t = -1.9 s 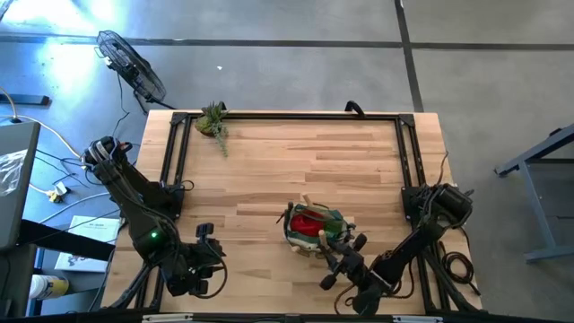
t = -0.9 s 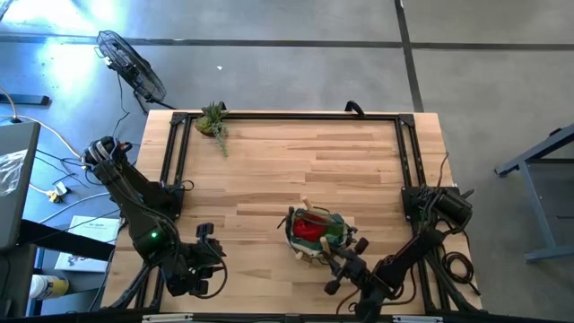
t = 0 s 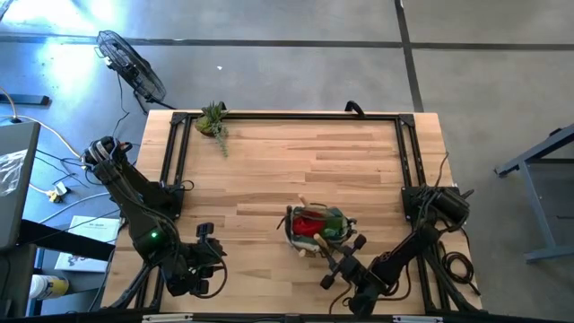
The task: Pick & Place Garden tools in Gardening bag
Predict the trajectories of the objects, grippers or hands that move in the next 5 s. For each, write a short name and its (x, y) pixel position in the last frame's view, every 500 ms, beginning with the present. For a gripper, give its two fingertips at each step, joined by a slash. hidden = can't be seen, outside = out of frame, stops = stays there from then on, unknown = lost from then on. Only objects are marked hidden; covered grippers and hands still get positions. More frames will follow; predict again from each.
robot's right gripper: (320, 243)/(323, 239) (320, 238)/(323, 234) (315, 245)/(318, 241) (326, 252)/(329, 248) (324, 253)/(327, 248) (321, 253)/(323, 249) (320, 257)/(325, 247) (330, 258)/(335, 249) (328, 256)/(333, 249) (326, 243)/(326, 243) (326, 243)/(326, 243)

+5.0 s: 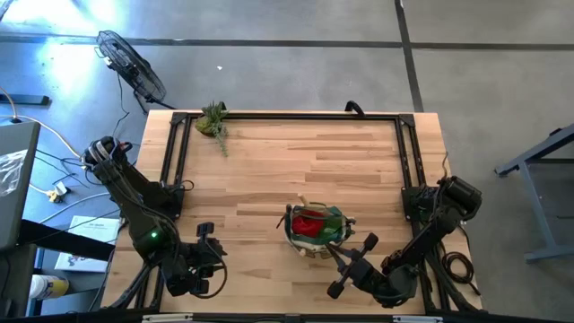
robot's right gripper: (326, 243)/(326, 243) (326, 244)/(326, 244) (324, 244)/(324, 244) (322, 246)/(322, 246) (309, 260)/(309, 260) (327, 246)/(327, 246) (323, 237)/(323, 237) (329, 236)/(329, 236) (332, 239)/(332, 239) (332, 242)/(332, 242) (338, 255)/(338, 255)

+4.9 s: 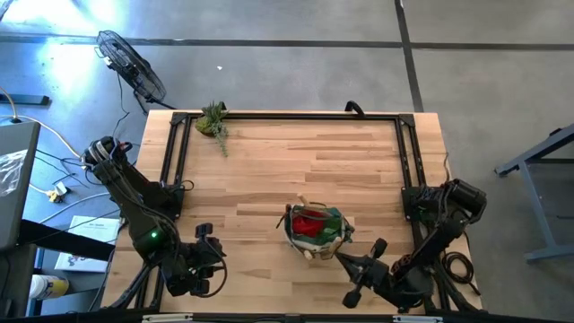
robot's left gripper: (227, 256)/(226, 267) (228, 252)/(226, 263) (218, 200)/(219, 211) (230, 163)/(231, 173) (255, 179)/(254, 188) (255, 193)/(253, 202) (255, 199)/(252, 207) (254, 200)/(252, 208) (255, 203)/(251, 211) (239, 203)/(234, 211) (220, 201)/(218, 204)
robot's right gripper: (336, 253)/(336, 253) (358, 245)/(358, 245) (364, 210)/(364, 210) (363, 184)/(363, 184) (351, 189)/(351, 189) (351, 194)/(351, 194) (350, 194)/(350, 194) (357, 192)/(357, 192) stops

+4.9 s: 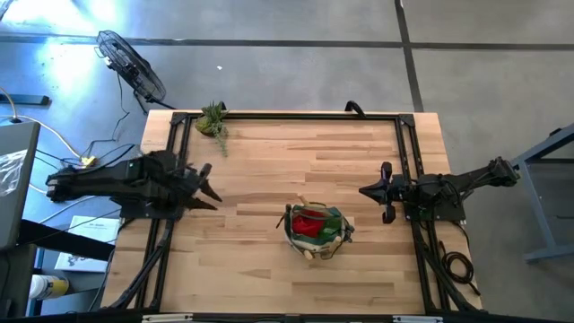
robot's left gripper: (223, 202)/(218, 209) (222, 196)/(222, 196) (229, 189)/(229, 189) (230, 178)/(230, 178) stops

